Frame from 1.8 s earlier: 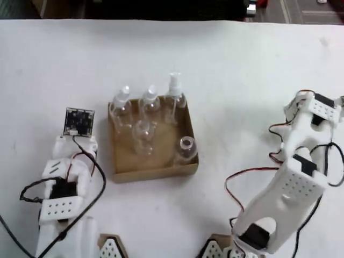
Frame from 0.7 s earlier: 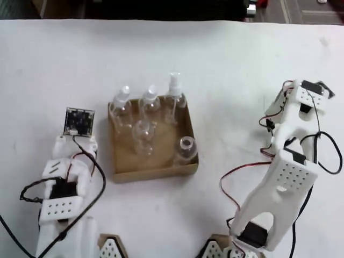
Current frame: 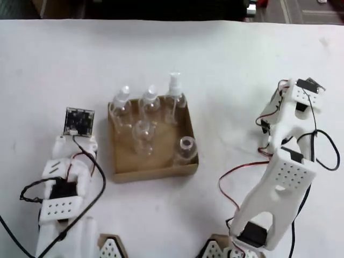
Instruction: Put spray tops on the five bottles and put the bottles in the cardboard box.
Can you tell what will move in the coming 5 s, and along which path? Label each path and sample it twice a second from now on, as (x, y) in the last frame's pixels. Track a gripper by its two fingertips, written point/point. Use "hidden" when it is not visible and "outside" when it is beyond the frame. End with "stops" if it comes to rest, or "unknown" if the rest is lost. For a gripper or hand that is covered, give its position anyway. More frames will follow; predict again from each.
white spray top with tube: (263, 155) (267, 157) (271, 159) (274, 161) (274, 161) (274, 161) (277, 161) (284, 157) (300, 137) (302, 115) (269, 107)
right gripper: (275, 142)/(286, 154) (287, 142)/(296, 157) (295, 147)/(302, 163) (301, 153)/(306, 169) (302, 155)/(307, 170) (298, 154)/(303, 169) (298, 156)/(303, 168) (303, 153)/(307, 162) (318, 127)/(324, 135) (317, 96)/(326, 100) (269, 90)/(285, 91)

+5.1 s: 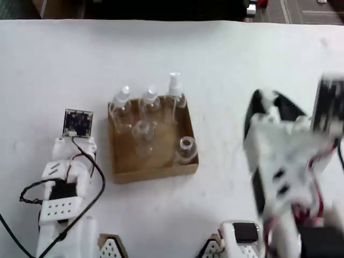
white spray top with tube: (260, 106) (188, 97) (152, 85) (150, 92) (149, 101) (152, 97) (149, 106) (146, 114) (144, 122) (144, 124) (145, 125)
right gripper: (257, 90)/(274, 91) (185, 77)/(201, 69) (145, 64)/(157, 57) (142, 72)/(154, 65) (141, 82)/(154, 74) (146, 77)/(159, 69) (142, 87)/(154, 80) (139, 97)/(149, 91) (135, 105)/(145, 100) (135, 107)/(146, 100) (173, 100)/(188, 94)

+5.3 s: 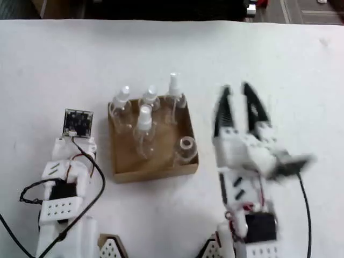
right gripper: (227, 85)/(245, 82) (243, 111)/(258, 113) (242, 110)/(256, 111) (246, 111)/(261, 112) (242, 112)/(259, 111) (227, 128)/(242, 121) (273, 105)/(289, 98) (264, 142)/(273, 126) (262, 142)/(269, 127) (267, 146)/(271, 132) (272, 148)/(276, 133)

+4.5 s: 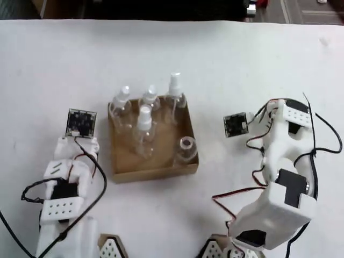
white spray top with tube: hidden hidden (267, 137) (266, 137) (261, 137) (254, 136) (252, 134) hidden hidden hidden hidden
right gripper: (267, 146)/(271, 132) (272, 148)/(276, 133) (278, 149)/(281, 134) (277, 150)/(278, 135) (269, 147)/(271, 132) (258, 139)/(266, 126) (254, 135)/(267, 128) (251, 133)/(265, 129) (249, 133)/(262, 127) (247, 132)/(258, 125) (247, 128)/(256, 122)

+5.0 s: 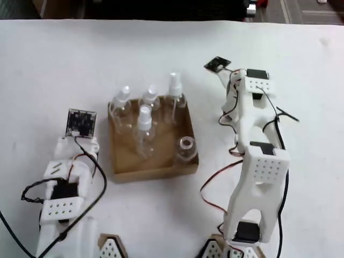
white spray top with tube: hidden hidden (236, 70) (195, 80) (190, 91) (195, 109) (194, 120) (189, 129) (187, 133) (186, 140) (186, 141)
right gripper: (248, 131)/(256, 125) (235, 85)/(246, 79) (229, 53)/(244, 49) (185, 60)/(200, 55) (185, 71)/(199, 66) (193, 92)/(206, 86) (192, 105)/(204, 100) (185, 113)/(197, 108) (183, 118)/(195, 114) (184, 122)/(210, 113) (197, 123)/(222, 118)

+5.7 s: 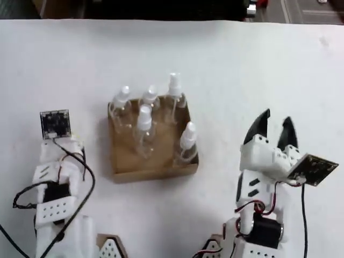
left gripper: (60, 139)/(72, 136) (40, 135)/(50, 134) (24, 136)/(31, 136) (31, 166)/(38, 166) (62, 154)/(69, 155) (80, 163)/(86, 163) (83, 170)/(89, 170) stops
right gripper: (269, 109)/(289, 117) (270, 120)/(283, 124) (271, 136)/(277, 136) (262, 180)/(269, 179) (258, 150)/(264, 150) (242, 156)/(247, 157) (236, 168)/(241, 169) (226, 179)/(231, 177) (229, 180)/(234, 178) (232, 180)/(237, 178) (234, 180)/(240, 179)

